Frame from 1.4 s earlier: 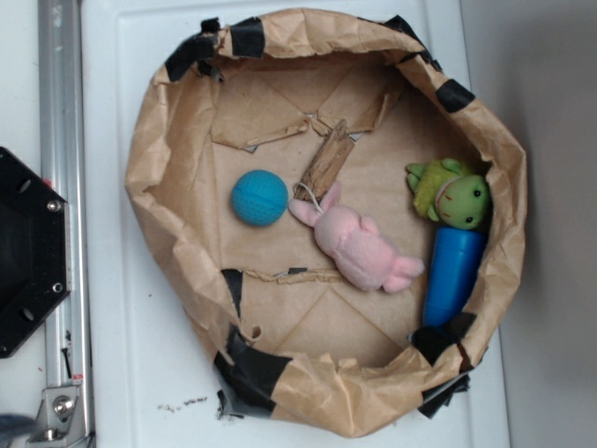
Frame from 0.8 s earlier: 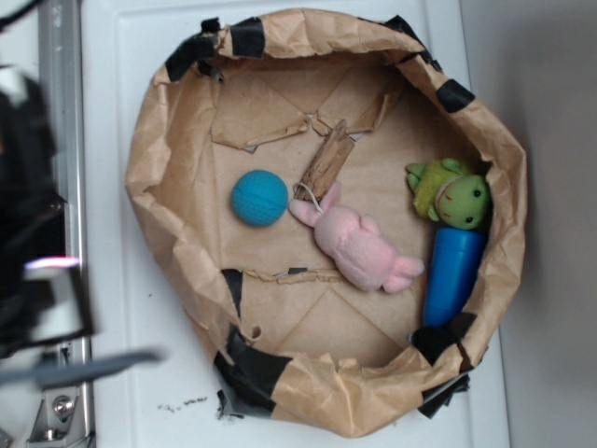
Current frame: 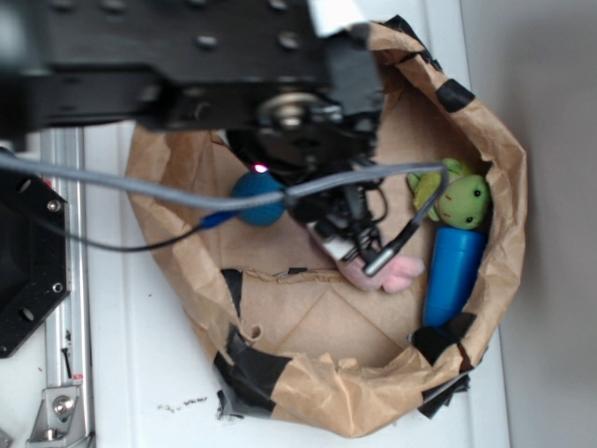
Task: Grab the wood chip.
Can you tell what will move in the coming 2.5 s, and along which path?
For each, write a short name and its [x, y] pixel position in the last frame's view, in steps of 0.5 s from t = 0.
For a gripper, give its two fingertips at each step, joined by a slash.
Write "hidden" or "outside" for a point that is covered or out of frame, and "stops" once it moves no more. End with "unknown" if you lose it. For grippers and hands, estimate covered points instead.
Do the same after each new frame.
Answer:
pink plush bunny: [356, 245] [356, 245] [356, 245] [348, 250] [342, 250] [339, 246]
green plush toy: [450, 194] [450, 194] [448, 194] [446, 194] [443, 194] [437, 193]
brown paper bag: [326, 220] [326, 220] [328, 219] [329, 217] [331, 215] [331, 209]
black robot gripper: [244, 155]/[325, 233] [254, 154]/[333, 229] [273, 143]/[347, 210] [274, 140]/[342, 200] [278, 143]/[328, 193] [289, 126]/[329, 171]

